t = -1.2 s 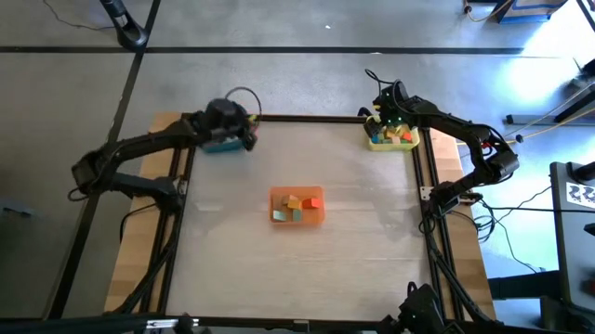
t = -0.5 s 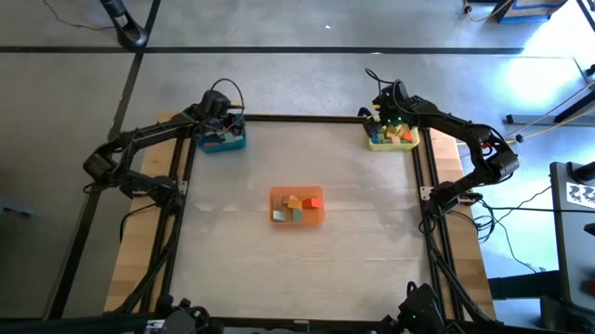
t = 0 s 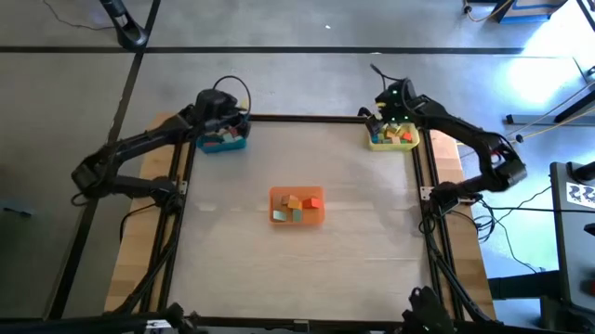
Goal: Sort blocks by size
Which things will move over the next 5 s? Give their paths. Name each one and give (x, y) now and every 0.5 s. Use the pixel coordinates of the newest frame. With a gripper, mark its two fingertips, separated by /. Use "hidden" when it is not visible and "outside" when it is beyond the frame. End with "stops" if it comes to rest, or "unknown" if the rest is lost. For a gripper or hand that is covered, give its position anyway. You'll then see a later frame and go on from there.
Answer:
robot's left gripper: (241, 110)/(248, 115) (268, 133)/(269, 136) (269, 162)/(269, 162) (253, 170)/(253, 170) (250, 173)/(250, 174) (244, 176)/(244, 176) (240, 178)/(240, 178) (234, 177)/(234, 177) stops
robot's right gripper: (367, 122)/(379, 113) (351, 132)/(358, 122) (357, 152)/(358, 151) (372, 157)/(373, 156) (379, 162)/(379, 161) stops

